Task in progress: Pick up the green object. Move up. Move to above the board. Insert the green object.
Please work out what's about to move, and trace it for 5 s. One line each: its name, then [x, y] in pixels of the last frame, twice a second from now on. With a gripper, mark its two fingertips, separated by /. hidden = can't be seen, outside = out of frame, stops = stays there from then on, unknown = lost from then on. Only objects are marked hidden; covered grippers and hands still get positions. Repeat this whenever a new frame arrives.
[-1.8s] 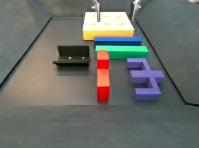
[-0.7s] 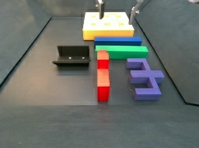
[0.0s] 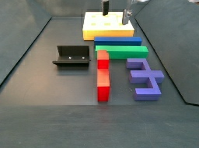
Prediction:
green rectangular bar: [122, 52] [122, 52] [122, 52] [122, 52] [122, 52] [122, 52] [122, 52] [121, 52] [121, 52] [121, 52] [122, 47]
gripper: [105, 14]/[123, 23] [109, 19]/[119, 29] [111, 27]/[115, 38] [118, 37]/[119, 49] [119, 43]/[120, 54] [120, 46]/[121, 59] [120, 47]/[122, 59] [120, 49]/[121, 54] [119, 48]/[120, 54] [120, 49]/[121, 55] [121, 42]/[122, 48]

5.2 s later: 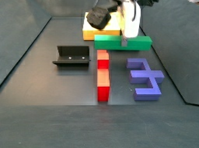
green rectangular bar: [123, 43] hidden hidden hidden hidden hidden hidden hidden hidden [116, 3] [116, 10]
gripper: [122, 39]/[123, 44] [128, 0]/[130, 4] outside outside outside outside outside outside outside outside [110, 9]/[118, 9]

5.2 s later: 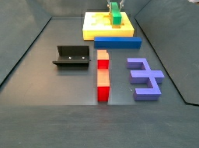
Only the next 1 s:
green rectangular bar: [116, 14] [115, 16] [115, 18]

